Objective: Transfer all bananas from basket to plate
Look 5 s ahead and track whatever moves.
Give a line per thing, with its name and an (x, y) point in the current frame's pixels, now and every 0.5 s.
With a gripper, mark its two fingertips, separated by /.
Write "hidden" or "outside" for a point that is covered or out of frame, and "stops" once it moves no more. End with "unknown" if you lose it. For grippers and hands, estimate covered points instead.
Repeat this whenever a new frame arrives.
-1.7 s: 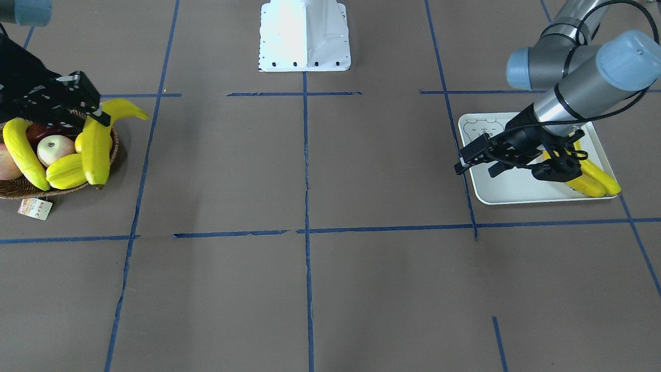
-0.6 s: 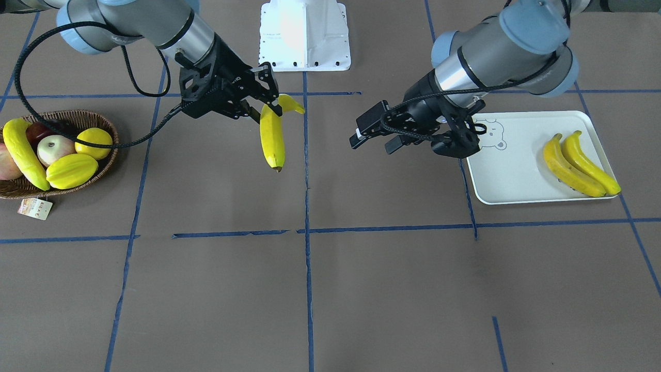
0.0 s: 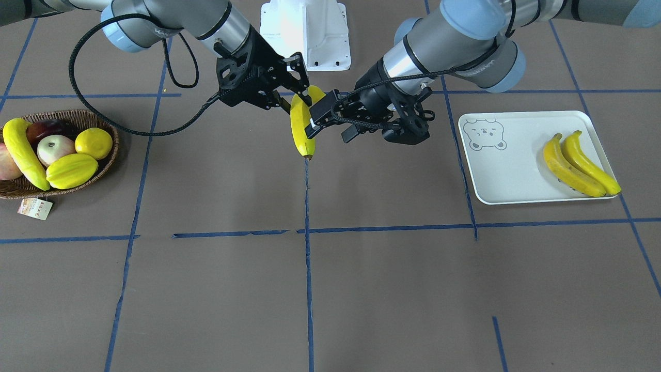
curved yellow banana: (303, 121) (309, 117) (317, 115) (326, 120) (335, 125) (378, 146) (451, 180) (491, 180) (527, 175) (550, 172) (553, 174)
robot's left gripper: (342, 140)/(308, 136) (327, 135)/(294, 130) (321, 133)/(294, 129) (313, 133)/(301, 131) (325, 138)/(313, 136) (377, 171)/(367, 174) (465, 201)/(458, 209) (537, 190)/(531, 199) (563, 184)/(556, 192) (572, 187)/(562, 199) (610, 176)/(592, 197)
robot's right gripper: (310, 104)/(295, 112) (319, 96)/(304, 105) (320, 95)/(305, 105) (322, 94)/(302, 106) (321, 91)/(286, 111) (295, 119)/(257, 131) (253, 146)/(211, 151) (208, 160)/(162, 163) (198, 160)/(150, 164) stops

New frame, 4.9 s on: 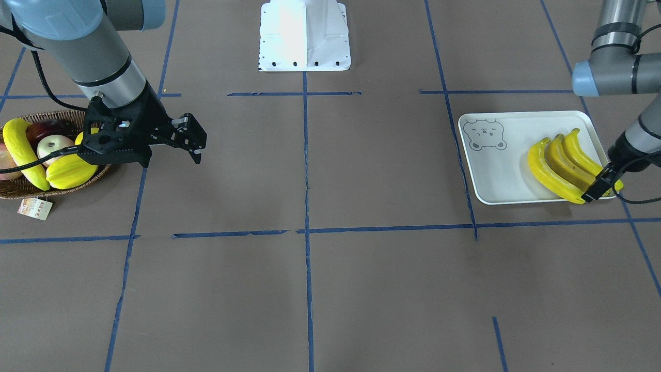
long yellow banana: (24, 154) (24, 154) (24, 154) (24, 154) (24, 154) (24, 154) (24, 154) (22, 155) (18, 157) (14, 159) (90, 155)
robot's left gripper: (601, 178)/(583, 199) (616, 171)/(593, 186) (610, 160)/(579, 167) (609, 157)/(577, 164) (609, 157)/(576, 163) (608, 156)/(576, 162) (609, 156)/(576, 162) (608, 156)/(576, 162) (608, 157)/(576, 163) (606, 157)/(574, 162) (580, 157)/(548, 159)
robot's right gripper: (197, 160)/(150, 164) (162, 164)/(114, 169) (94, 144)/(45, 152) (47, 121)/outside (34, 121)/outside (33, 126)/outside (34, 130)/outside (29, 136)/(13, 141) (26, 128)/(10, 134) (10, 130)/outside (74, 144)/(59, 151)

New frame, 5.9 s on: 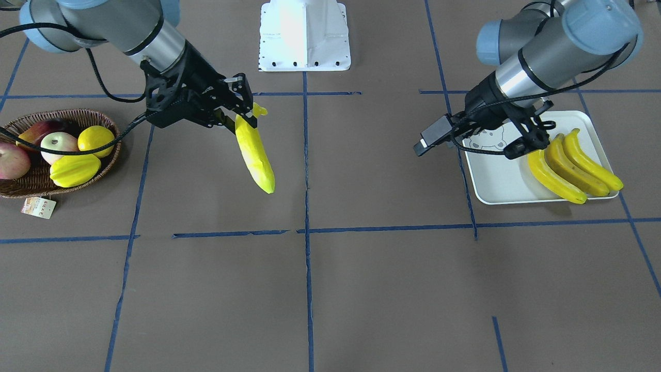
long yellow banana: (253, 148) (293, 140) (312, 136) (315, 133) (315, 132) (316, 132) (316, 131) (316, 131) (317, 131) (373, 155) (430, 173)
robot's left gripper: (449, 146)/(421, 153) (381, 140)/(354, 146) (351, 138)/(324, 146) (341, 139)/(314, 150) (334, 139)/(309, 149) (329, 136)/(304, 144) (326, 136)/(304, 144) (319, 139)/(308, 143) (321, 140)/(310, 143) (365, 161)/(356, 166) (442, 185)/(436, 193)
robot's right gripper: (251, 126)/(236, 132) (301, 115)/(286, 122) (312, 111)/(298, 119) (316, 107)/(301, 115) (317, 106)/(302, 114) (317, 106)/(302, 114) (316, 106)/(302, 114) (316, 107)/(302, 114) (321, 99)/(289, 115) (293, 121)/(255, 129) (237, 141)/(193, 141)

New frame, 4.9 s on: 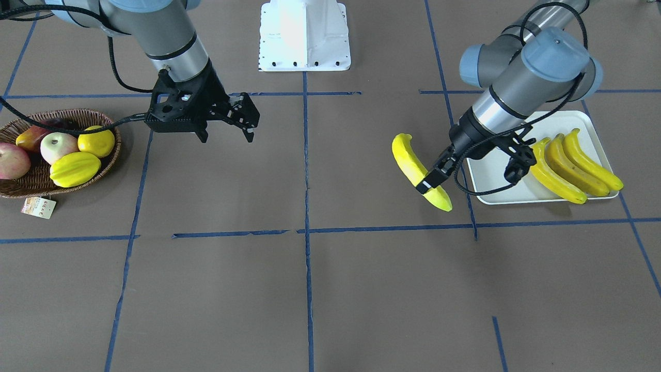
long yellow banana: (418, 174) (466, 171) (502, 171) (516, 174) (530, 177) (536, 178) stops
robot's left gripper: (423, 182)/(417, 190) (499, 179)/(493, 188) (547, 172)/(540, 181) (551, 178)/(545, 186) (550, 185)/(543, 195) (569, 175)/(547, 194) (637, 163)/(604, 171) outside/(659, 144) outside outside outside
robot's right gripper: (252, 139)/(210, 140) (187, 150)/(139, 150) (143, 158)/(91, 161) (140, 156)/(88, 160) (140, 152)/(88, 156) (130, 154)/(78, 158) (82, 156)/(26, 162) outside outside outside outside

